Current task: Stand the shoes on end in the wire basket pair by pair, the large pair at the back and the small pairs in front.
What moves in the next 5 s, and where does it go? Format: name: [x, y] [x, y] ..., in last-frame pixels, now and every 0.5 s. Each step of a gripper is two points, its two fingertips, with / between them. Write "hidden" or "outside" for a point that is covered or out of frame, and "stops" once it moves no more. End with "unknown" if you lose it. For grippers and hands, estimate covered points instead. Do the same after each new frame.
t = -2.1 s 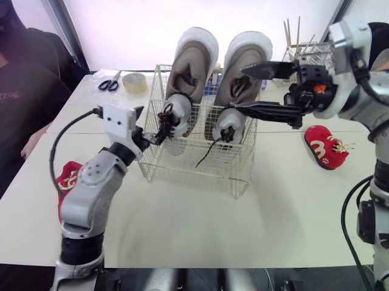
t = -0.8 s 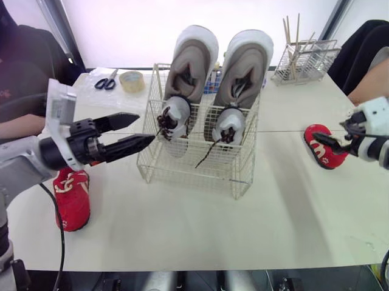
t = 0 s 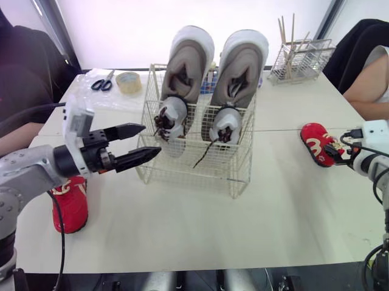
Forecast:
small red shoe: [322, 145] [331, 102] [346, 45] [323, 23] [224, 69] [196, 87] [196, 59] [208, 42] [207, 41] [219, 47] [234, 134]
left gripper: [146, 127]/[162, 149] [143, 108]/[160, 127] [140, 81]/[156, 96] [141, 65]/[156, 75] [150, 68]/[164, 76] [155, 78]/[165, 83] [150, 64]/[157, 64] [159, 55]/[166, 51] [159, 60]/[166, 57] [154, 101]/[165, 107] [132, 109]/[143, 122]
right gripper: [338, 143]/[323, 147] [331, 99]/[322, 103] [335, 40]/[327, 43] [314, 14]/[309, 22] [243, 57]/[242, 80] [225, 65]/[218, 101] [254, 72]/[253, 91] [248, 51]/[242, 52] [235, 36]/[228, 27] [244, 41]/[237, 38] [244, 113]/[242, 131]

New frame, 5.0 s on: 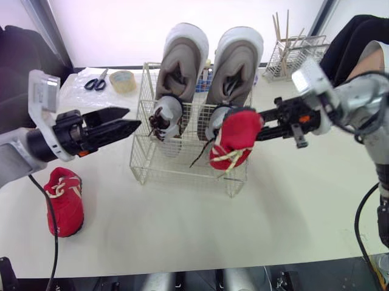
small red shoe: [235, 141] [229, 149] [228, 147] [227, 146] [227, 146] [227, 146] [227, 146] [228, 146] [229, 146] [231, 146] [232, 146]
small red shoe: [64, 202] [64, 202] [64, 202] [63, 203] [61, 204] [61, 204] [69, 172] [78, 132] [87, 93] [108, 93] [131, 104]
left gripper: [130, 110]/[142, 122] [129, 109]/[143, 121] [120, 113]/[136, 125] [111, 117]/[129, 128] [41, 150]/[70, 152] [43, 171]/[56, 171] [48, 141]/[58, 143] [54, 98]/[64, 103] [60, 55]/[69, 63] [83, 58]/[92, 69] [111, 74]/[120, 87]
right gripper: [244, 118]/[242, 138] [231, 130]/[236, 146] [242, 111]/[247, 138] [253, 92]/[258, 129] [202, 70]/[222, 122] [200, 76]/[221, 128] [205, 75]/[223, 125] [211, 73]/[226, 121] [216, 71]/[229, 116] stops

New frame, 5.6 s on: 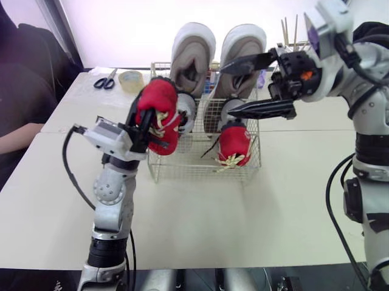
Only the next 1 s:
small red shoe: [159, 116] [176, 139] [175, 145]
left gripper: [145, 92]/[153, 109] [166, 115]/[171, 135] [146, 119]/[169, 146]

